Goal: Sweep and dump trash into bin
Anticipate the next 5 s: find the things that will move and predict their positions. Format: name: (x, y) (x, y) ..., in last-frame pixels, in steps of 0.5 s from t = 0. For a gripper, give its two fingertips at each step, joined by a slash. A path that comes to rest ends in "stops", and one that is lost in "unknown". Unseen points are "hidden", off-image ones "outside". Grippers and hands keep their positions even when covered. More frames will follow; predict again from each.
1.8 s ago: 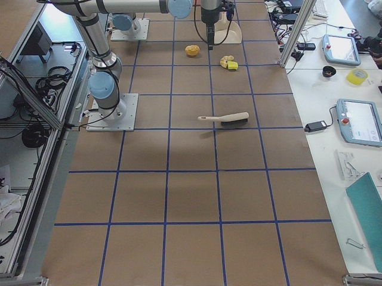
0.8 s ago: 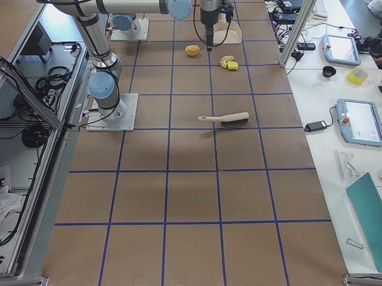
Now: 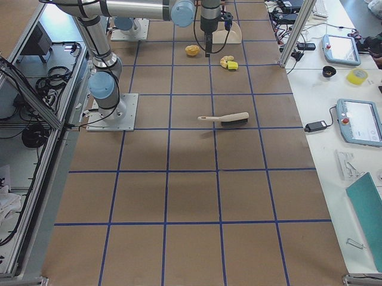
robot's left gripper: outside/(210, 1) (205, 0)/(218, 2) (209, 1)/(222, 3) (216, 1)/(229, 3) (219, 4)/(231, 5) (221, 7)/(232, 7) (221, 11)/(231, 11) (219, 13)/(230, 13) (221, 13)/(225, 14) (223, 12)/(227, 12) (225, 14)/(229, 14)
robot's right gripper: (207, 45)/(208, 57) (207, 45)/(208, 57) (208, 52)/(209, 64) (207, 69)/(209, 81) (203, 87)/(205, 100) (203, 99)/(207, 111) (207, 106)/(211, 117) (207, 110)/(212, 122) (203, 116)/(207, 127) (204, 117)/(207, 127) (205, 119)/(207, 126)

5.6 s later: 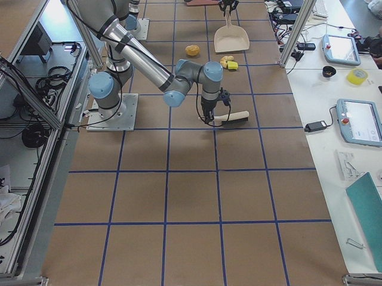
beige hand brush with black bristles: (228, 118) (235, 105) (235, 93) (230, 83) (225, 72) (223, 62) (220, 54) (216, 53) (211, 52) (206, 51) (200, 53)
beige dustpan: (231, 36) (229, 41) (228, 43) (228, 45) (227, 47) (227, 48) (226, 48) (226, 42) (225, 36) (224, 31) (215, 31)
small curved croissant: (226, 60) (226, 60) (226, 60) (226, 60) (226, 60) (224, 55) (223, 48) (223, 43) (222, 37) (221, 33) (212, 33)
yellow sponge: (233, 66) (233, 66) (233, 66) (233, 66) (233, 66) (231, 58) (229, 50) (229, 45) (229, 40) (228, 35) (218, 35)
robot's left gripper: (225, 18)/(230, 18) (224, 21)/(228, 21) (223, 24)/(228, 24) (223, 26)/(227, 26) (223, 26)/(227, 26) (222, 27)/(227, 27) (222, 30)/(227, 30) (225, 30)/(230, 30) (225, 24)/(230, 25) (219, 14)/(224, 14) (210, 8)/(215, 9)
robot's right gripper: (205, 120)/(207, 124) (214, 111)/(215, 115) (216, 92)/(217, 95) (213, 78)/(212, 81) (206, 67)/(205, 70) (201, 57)/(200, 60) (202, 52)/(202, 55) (201, 50)/(202, 53) (197, 44)/(197, 47) (185, 47)/(184, 49) (175, 45)/(174, 48)

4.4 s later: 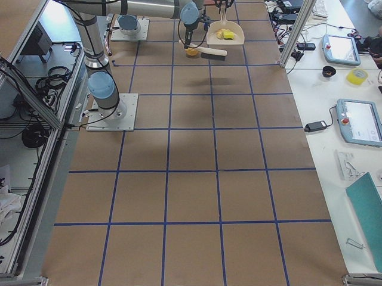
beige hand brush with black bristles: (207, 51) (200, 53) (194, 55) (187, 57) (187, 55) (187, 52) (186, 47) (186, 43) (191, 46) (201, 54) (212, 62)
beige dustpan: (225, 31) (216, 31) (207, 32) (198, 32) (195, 35) (193, 37) (194, 41) (198, 41) (202, 38) (203, 34) (205, 31)
round orange bread roll: (192, 51) (192, 51) (192, 51) (192, 51) (192, 50) (192, 48) (193, 44) (197, 42) (200, 41) hidden hidden
small curved croissant: (221, 33) (213, 33) (204, 33) (195, 33) (192, 35) (190, 38) (192, 40) (197, 40) (201, 38) (202, 35) (204, 33)
yellow sponge: (229, 35) (219, 35) (210, 36) (201, 36) (198, 38) (196, 40) (199, 42) (204, 42) (207, 40) (208, 37) (209, 35)
robot's left gripper: (220, 15)/(225, 15) (211, 9)/(216, 9) (201, 9)/(205, 9) (195, 14)/(200, 14) (193, 14)/(198, 14) (189, 19)/(193, 19) (191, 22)/(195, 22) (196, 23)/(201, 23) (199, 21)/(204, 21) (196, 23)/(201, 23) (201, 16)/(206, 16)
robot's right gripper: (186, 46)/(185, 49) (176, 45)/(175, 48) (170, 51)/(169, 53) (168, 53)/(167, 55) (167, 51)/(166, 54) (168, 47)/(168, 50) (167, 41)/(167, 44) (165, 37)/(164, 39) (169, 39)/(169, 41) (178, 46)/(178, 49) (190, 58)/(190, 61)

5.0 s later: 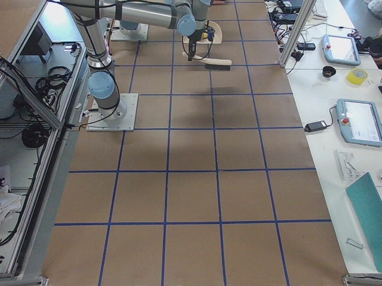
beige hand brush with black bristles: (212, 62) (222, 80) (231, 99) (235, 111) (232, 117) stops
beige dustpan: (205, 31) (206, 19) (208, 7) (209, 1) hidden hidden hidden hidden hidden hidden hidden
robot's left gripper: (201, 16)/(206, 16) (209, 4)/(214, 4) outside outside outside outside outside outside outside outside outside
robot's right gripper: (190, 58)/(190, 61) (204, 76)/(204, 80) (212, 98)/(212, 101) (213, 111)/(213, 114) (209, 115)/(210, 119) stops

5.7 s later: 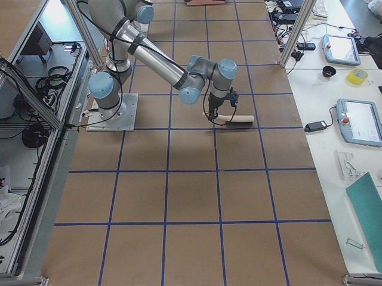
beige dustpan: hidden hidden hidden hidden (218, 1) (222, 10) (226, 20) (226, 24) (227, 29) (226, 32) (225, 32)
robot's left gripper: outside outside outside outside outside outside (228, 2)/(232, 3) (228, 7)/(232, 7) (227, 11)/(232, 12) (223, 12)/(227, 13) (223, 13)/(227, 13)
robot's right gripper: (209, 117)/(210, 121) (209, 117)/(210, 121) (209, 114)/(210, 122) (211, 112)/(211, 123) (214, 106)/(215, 119) (219, 90)/(221, 103) (219, 72)/(221, 85) (216, 60)/(219, 72) (214, 47)/(215, 60) stops

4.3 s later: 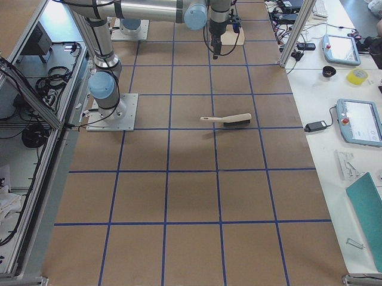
robot's left gripper: (224, 13)/(229, 13) (222, 12)/(227, 13) (223, 13)/(228, 14) (221, 10)/(231, 10) (223, 2)/(235, 1) outside outside outside outside outside outside
robot's right gripper: (213, 47)/(215, 59) (213, 48)/(215, 60) (213, 49)/(215, 61) (213, 50)/(215, 62) (213, 49)/(215, 61) (213, 50)/(215, 61) (214, 48)/(214, 60) (210, 44)/(210, 56) stops

